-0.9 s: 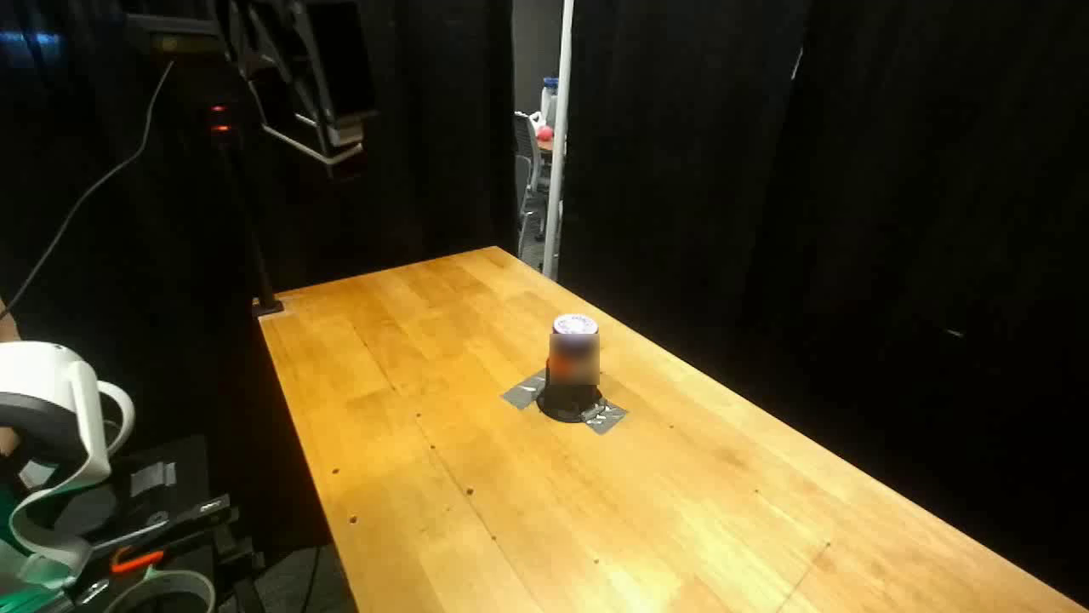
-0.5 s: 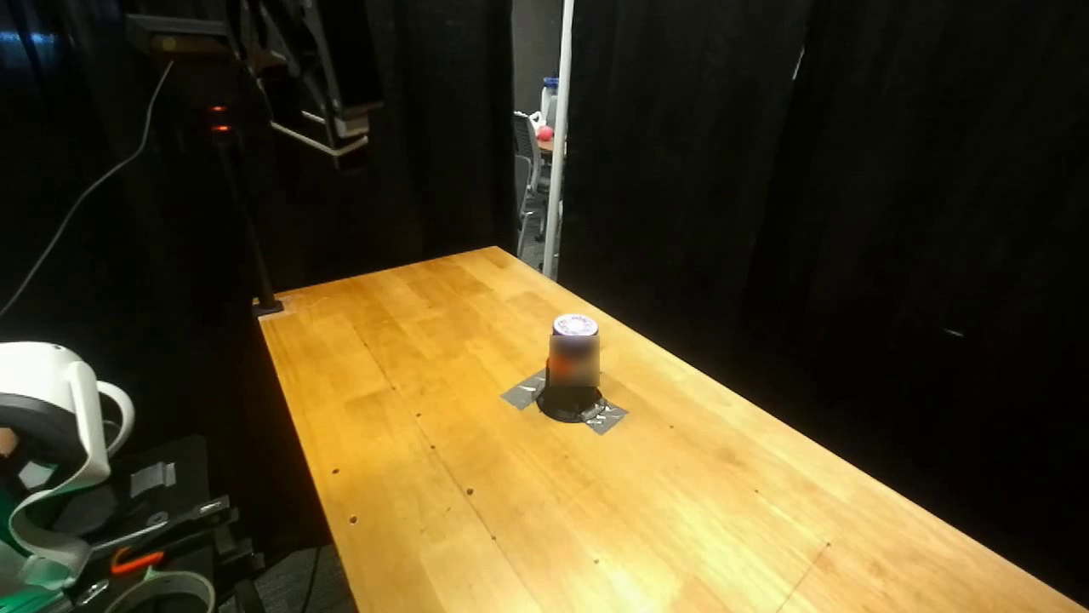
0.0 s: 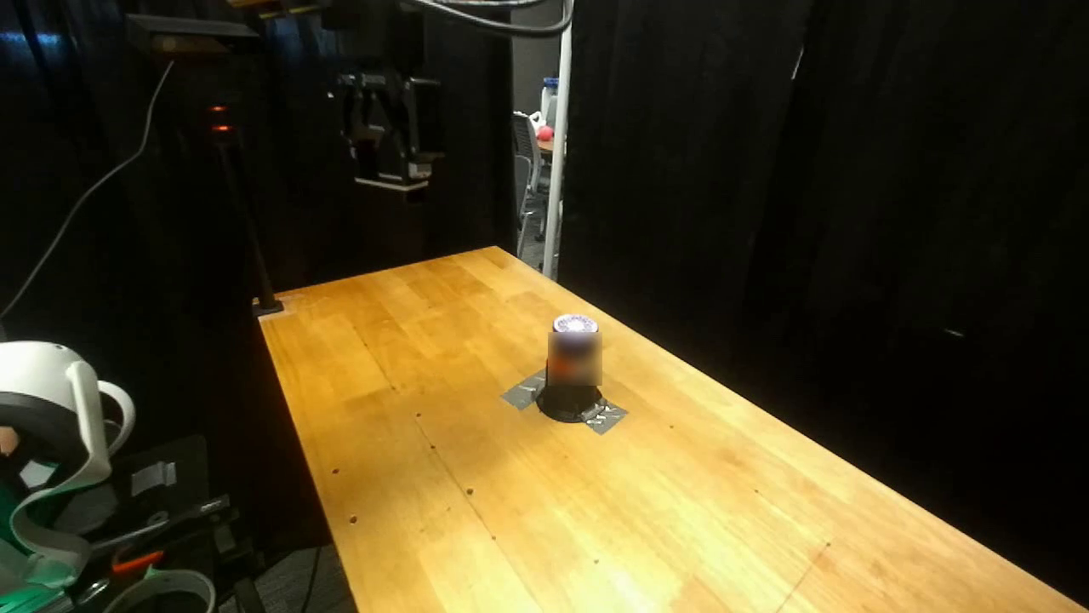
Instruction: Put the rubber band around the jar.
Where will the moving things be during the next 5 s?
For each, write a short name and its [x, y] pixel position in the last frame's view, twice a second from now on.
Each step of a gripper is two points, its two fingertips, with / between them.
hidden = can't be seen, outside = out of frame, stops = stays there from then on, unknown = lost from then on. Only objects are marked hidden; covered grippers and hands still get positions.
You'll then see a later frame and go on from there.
thin rubber band: [391, 180] [509, 225] [584, 271] [598, 311] [592, 326] [583, 329] [571, 329] [561, 332] [566, 335] [570, 338] [573, 342]
gripper: [418, 202]/[373, 186] [535, 243]/[492, 224] [604, 291]/[561, 268] [621, 333]/[578, 307] [611, 353]/[571, 322] [598, 354]/[558, 323] [591, 353]/[550, 322] [572, 362]/[531, 329] [562, 369]/[535, 343] [546, 347]/[541, 342] [532, 275]/[530, 273]

